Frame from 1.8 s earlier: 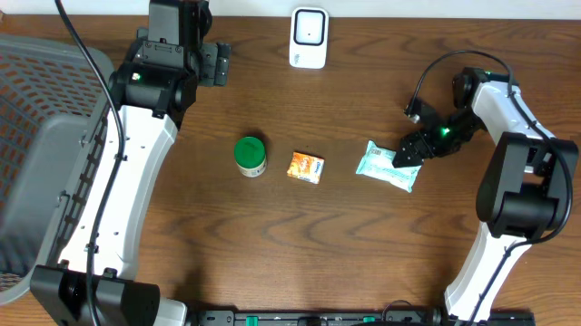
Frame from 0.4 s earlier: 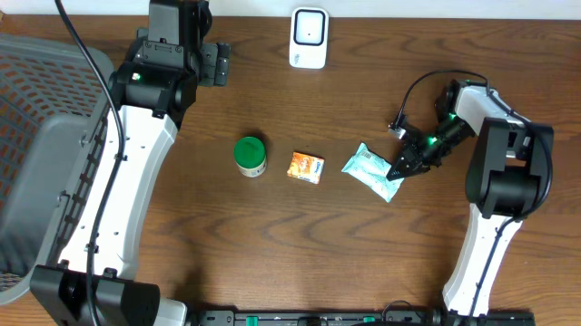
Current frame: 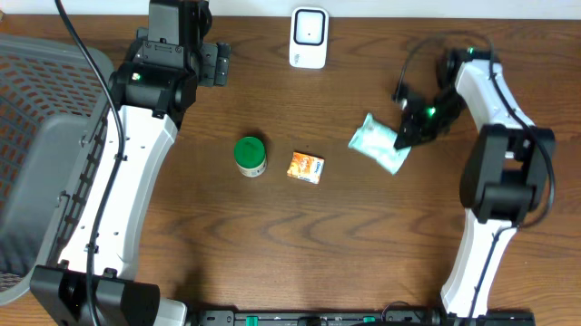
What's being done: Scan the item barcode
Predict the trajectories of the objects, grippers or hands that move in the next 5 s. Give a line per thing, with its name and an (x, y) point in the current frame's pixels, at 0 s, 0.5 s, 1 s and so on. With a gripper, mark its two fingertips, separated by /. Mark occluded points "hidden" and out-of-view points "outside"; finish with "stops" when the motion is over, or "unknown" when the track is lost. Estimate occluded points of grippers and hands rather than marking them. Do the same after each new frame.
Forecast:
mint green wipes pack: (379, 144) hidden (399, 14) (381, 21) (357, 29) (334, 32) (320, 13) (321, 24) (323, 25) stops
robot's right gripper: (398, 144)/(398, 144) (391, 83)/(391, 83) (410, 22)/(410, 22) (397, 22)/(397, 22) (361, 31)/(361, 31) (340, 33)/(340, 33) (330, 12)/(330, 12) (334, 31)/(334, 31) (335, 41)/(335, 41) (336, 38)/(336, 38) (340, 36)/(340, 36)

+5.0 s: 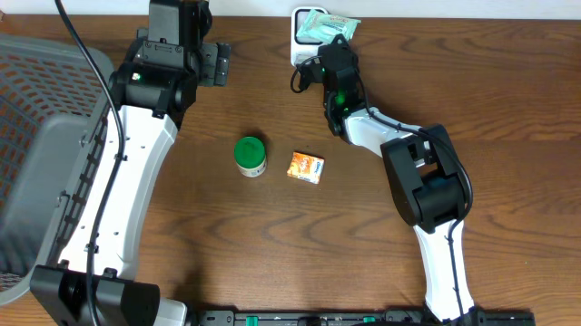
mint green wipes pack: (328, 27) (337, 24) (336, 31) (324, 41) (351, 35) (395, 22) (464, 87) (533, 152) hidden (564, 227) (564, 226)
robot's right gripper: (339, 35)/(339, 35) (345, 29)/(345, 29) (344, 35)/(344, 35) (335, 53)/(335, 53) (338, 56)/(338, 56) (421, 41)/(421, 41) (458, 120)/(458, 120) (544, 135)/(544, 135) outside outside (481, 91)/(519, 114)

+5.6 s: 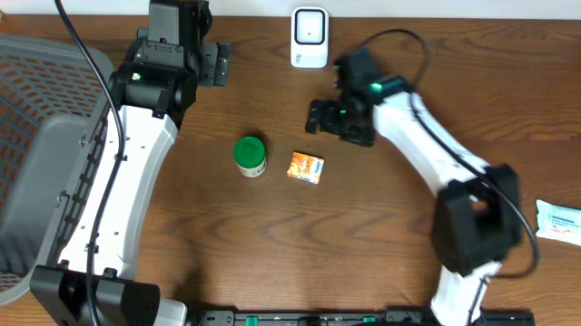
small orange packet: (305, 168) (305, 168) (305, 168) (308, 168) (326, 164) (328, 181) (322, 203) (322, 203) (323, 206) (328, 208) (334, 206)
robot's right gripper: (305, 127)/(344, 136) (296, 139)/(336, 149) (286, 161)/(325, 168) (290, 166)/(320, 172) (311, 166)/(336, 173) (319, 180)/(346, 187) (324, 185)/(364, 189) (295, 196)/(336, 191) (310, 217)/(339, 215) (320, 218)/(344, 218) (332, 215)/(356, 222)

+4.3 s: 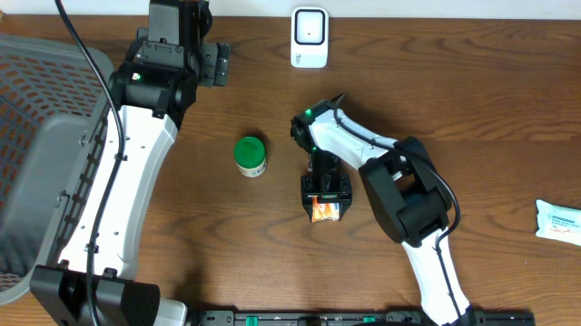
small orange packet: (326, 208) (331, 207) (337, 206) (329, 190) (322, 121) hidden hidden hidden hidden hidden hidden
robot's right gripper: (313, 219)/(337, 218) (335, 219)/(360, 223) (321, 209)/(342, 219) (316, 196)/(332, 203) (309, 122)/(326, 125) (305, 56)/(327, 56) (294, 8)/(319, 7) (310, 24)/(332, 24) (304, 26)/(326, 25) (298, 29)/(319, 28) (325, 37)/(347, 34)

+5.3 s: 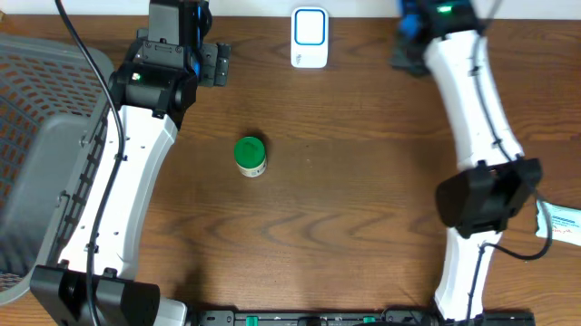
robot's left gripper: (158, 44)/(212, 53) (158, 44)/(212, 53) (158, 44)/(212, 53) (158, 44)/(212, 53) (158, 44)/(212, 53) (158, 44)/(212, 53) (128, 37)/(187, 46) (2, 85)/(95, 73) (7, 83)/(99, 72) (40, 63)/(123, 59) (49, 59)/(129, 57)
robot's right gripper: (412, 62)/(435, 65) (538, 129)/(561, 142) (579, 173)/outside (541, 84)/(568, 124) (342, 89)/(384, 96) (272, 127)/(313, 120) (263, 135)/(303, 127) (234, 145)/(275, 133) (230, 143)/(271, 132) (226, 164)/(265, 150) (224, 162)/(263, 149)

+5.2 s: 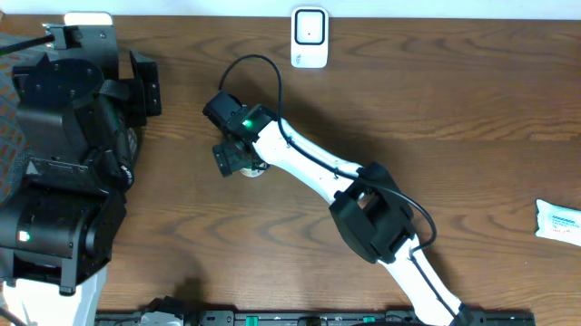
white jar with green lid: (251, 157) (258, 159) (285, 148) (300, 132) (307, 148) (317, 164) (322, 135) (330, 45) hidden hidden hidden
robot's left gripper: (49, 59)/(129, 57) (49, 59)/(129, 57) (59, 54)/(137, 54) (80, 66)/(150, 72) (83, 69)/(153, 75) stops
robot's right gripper: (229, 164)/(264, 152) (245, 167)/(270, 159) (272, 148)/(298, 142) (278, 133)/(306, 130) (293, 155)/(319, 156) (303, 172)/(329, 174) (302, 146)/(326, 148) (315, 37)/(341, 39) outside (313, 7)/(340, 9) (314, 2)/(341, 4)

